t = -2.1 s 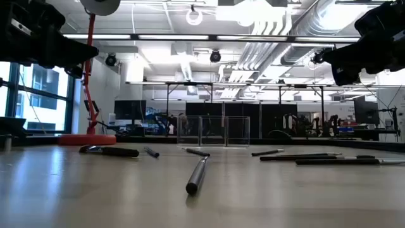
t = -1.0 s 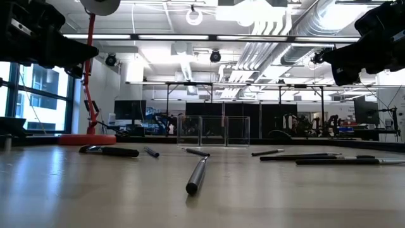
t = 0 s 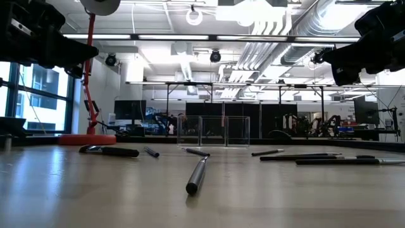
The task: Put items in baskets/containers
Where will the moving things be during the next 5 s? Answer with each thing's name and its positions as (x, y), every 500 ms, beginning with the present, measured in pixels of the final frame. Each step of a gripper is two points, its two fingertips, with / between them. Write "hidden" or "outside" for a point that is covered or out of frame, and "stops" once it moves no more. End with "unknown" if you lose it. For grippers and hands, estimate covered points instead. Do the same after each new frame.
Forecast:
robot's left gripper: (96, 54)/(96, 54) (96, 54)/(96, 54) (96, 54)/(96, 54) (109, 50)/(109, 50) (127, 48)/(127, 48) (160, 33)/(160, 33) (178, 44)/(179, 44) (158, 71)/(158, 70) (105, 87)/(106, 87) (88, 109)/(94, 108) (90, 124)/(118, 122)

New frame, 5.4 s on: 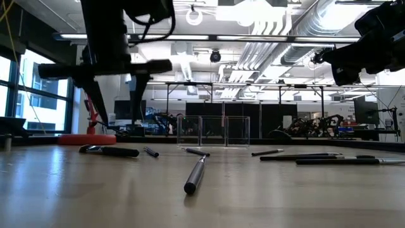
thick black makeup brush: (109, 151) (109, 151) (109, 151) (111, 153) (112, 152) (157, 119) (188, 86) (205, 64) (197, 78) (186, 66) (194, 80)
robot's left gripper: (109, 128)/(134, 123) (103, 151)/(130, 147) (98, 164)/(125, 161) (104, 164)/(110, 163) (108, 157)/(116, 157) (145, 131)/(152, 130) (199, 73)/(202, 72) (202, 75)/(204, 74) (195, 85)/(196, 83) (185, 75)/(186, 74) (192, 89)/(193, 88)

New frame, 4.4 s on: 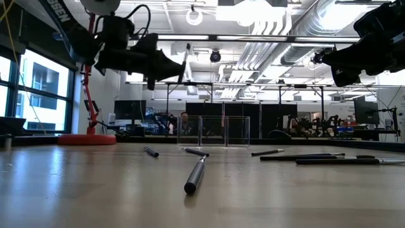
thick black makeup brush: (184, 63) (192, 77) (198, 93) (194, 115) (193, 124) stops
robot's left gripper: (185, 71)/(186, 69) (192, 84)/(192, 83) (198, 101)/(199, 101) (195, 112)/(196, 111) (196, 105)/(197, 104) (190, 72)/(192, 69) (177, 77)/(182, 72) (134, 102)/(141, 97) (103, 125)/(110, 121) (116, 110)/(120, 105) (117, 110)/(119, 106)
robot's right gripper: (324, 59)/(324, 59) (324, 59)/(324, 59) (324, 59)/(324, 59) (324, 59)/(324, 59) (324, 59)/(324, 59) (324, 59)/(324, 59) (324, 59)/(324, 59) (324, 59)/(324, 59) (303, 62)/(303, 62) (265, 88)/(265, 88) (201, 103)/(202, 103)

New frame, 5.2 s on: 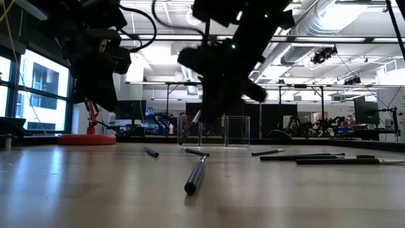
long thin black makeup brush: (268, 152) (268, 152) (266, 152) (262, 152) (254, 152) (245, 152) (241, 152) stops
robot's left gripper: (113, 110)/(116, 105) (111, 110)/(113, 106) (111, 110)/(113, 106) (111, 111)/(112, 106) (118, 108)/(120, 103) (141, 107)/(143, 102) (150, 108)/(152, 103) (164, 98)/(165, 92) (187, 93)/(187, 88) (198, 105)/(198, 104) (201, 107)/(201, 107)
robot's right gripper: (204, 119)/(209, 121) (251, 132)/(266, 132) (261, 153)/(279, 154) (263, 155)/(276, 155) (260, 154)/(260, 154) (247, 136)/(247, 136) (260, 131)/(260, 131) (255, 126)/(256, 127) (253, 123)/(252, 124) (255, 132)/(253, 131) (256, 152)/(254, 150)

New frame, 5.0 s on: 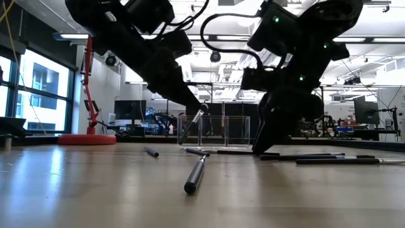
long thin black makeup brush: (239, 153) (236, 153) (234, 153) (233, 153) (232, 153) (231, 153) (229, 153) (228, 153) (221, 151) stops
slim black makeup brush: (151, 152) (135, 151) (120, 150) (111, 149) stops
slim black makeup brush: (196, 151) (159, 152) (122, 152) (110, 152) stops
robot's left gripper: (201, 107)/(201, 107) (198, 112)/(198, 113) (193, 142)/(193, 143) (194, 141)/(193, 142) (193, 142)/(193, 143) (197, 150)/(196, 151) (198, 160)/(197, 161) (186, 167)/(185, 168) (187, 151)/(187, 151) (188, 150)/(188, 150) (184, 150)/(184, 150)
robot's right gripper: (256, 152)/(254, 150) (258, 163)/(258, 163) (257, 163)/(257, 163) (254, 162)/(254, 162) (252, 161)/(252, 161) (251, 160)/(251, 160) (250, 160)/(250, 160) (249, 159)/(249, 159) (247, 147)/(247, 147) (236, 137)/(236, 135) (235, 138)/(235, 135)

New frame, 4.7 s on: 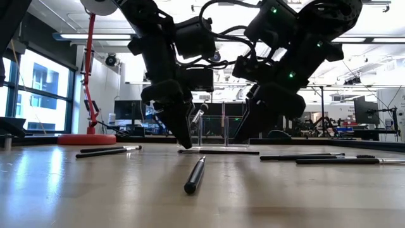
long thin black makeup brush: (218, 152) (218, 152) (218, 152) (219, 152) (221, 150) (224, 142) (230, 133) (232, 132) (233, 135) (239, 121) (244, 105)
robot's left gripper: (188, 149)/(188, 149) (183, 146)/(183, 147) (178, 151)/(175, 152) (183, 154)/(180, 156) (182, 155)/(182, 155) (190, 138)/(190, 138) (195, 124)/(195, 124) (196, 124)/(196, 123) (189, 123)/(187, 123) (159, 102)/(157, 99) (132, 96)/(131, 91)
robot's right gripper: (236, 139)/(235, 136) (235, 138)/(235, 135) (234, 137)/(234, 135) (234, 137)/(234, 135) (233, 137)/(234, 135) (233, 138)/(233, 135) (235, 140)/(234, 138) (235, 139)/(234, 139) (237, 141)/(237, 141) (240, 143)/(241, 143) (226, 97)/(227, 98)

